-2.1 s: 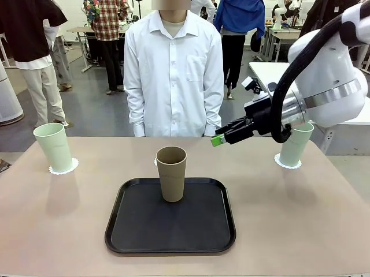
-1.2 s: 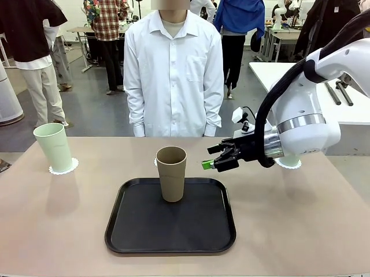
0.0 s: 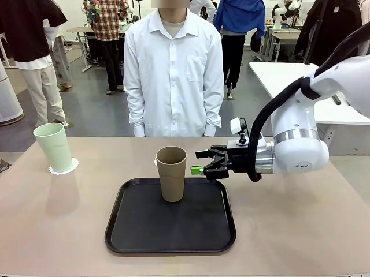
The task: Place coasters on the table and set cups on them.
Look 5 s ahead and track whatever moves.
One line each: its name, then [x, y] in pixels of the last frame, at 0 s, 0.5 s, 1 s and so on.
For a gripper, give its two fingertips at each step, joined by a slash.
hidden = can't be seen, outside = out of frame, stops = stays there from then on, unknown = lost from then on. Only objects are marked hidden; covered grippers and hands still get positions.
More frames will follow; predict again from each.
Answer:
brown cup: [172, 173] [172, 173] [172, 173] [172, 173] [171, 173] [171, 173] [171, 173] [170, 166] [169, 133] [166, 127] [167, 122]
robot's right gripper: [196, 157]/[191, 171] [192, 163]/[189, 179] [187, 170]/[184, 186] [184, 172]/[182, 188] [179, 176]/[176, 192] [173, 176]/[170, 192] [164, 183]/[163, 190] [168, 177]/[166, 191] [168, 143]/[164, 155] [166, 136]/[161, 148] [167, 131]/[163, 142]

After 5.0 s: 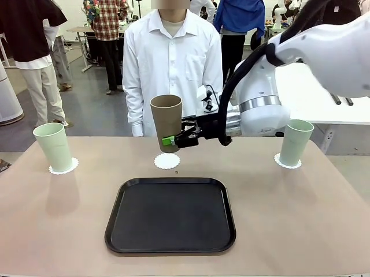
brown cup: [167, 122] [165, 121] [165, 121] [165, 125] [166, 137] stops
robot's right gripper: [167, 131]/[163, 142] [161, 128]/[159, 137] [163, 128]/[160, 136] [163, 132]/[161, 141] [164, 143]/[162, 152] [164, 145]/[162, 154] [164, 145]/[162, 155] [165, 145]/[162, 156] [166, 147]/[164, 158] [168, 147]/[165, 158] [175, 141]/[172, 151]

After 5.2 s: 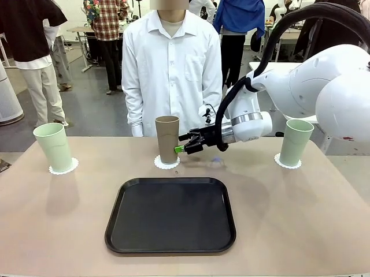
robot's right gripper: [178, 140]/[175, 150] [181, 141]/[177, 152] [194, 139]/[191, 152] [206, 125]/[201, 140] [204, 117]/[197, 133] [204, 116]/[197, 131] [203, 115]/[196, 131] [229, 122]/[217, 136] [311, 157]/[291, 159] [322, 159]/[301, 159] [339, 158]/[325, 143]

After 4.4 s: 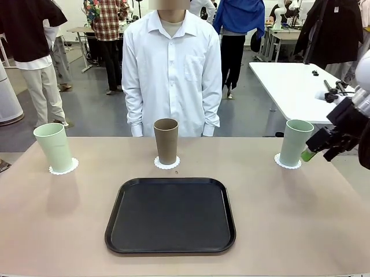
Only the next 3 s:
robot's right gripper: [326, 159]/[305, 159] [329, 159]/[312, 149] [363, 150]/[369, 122] outside [369, 146]/outside stops

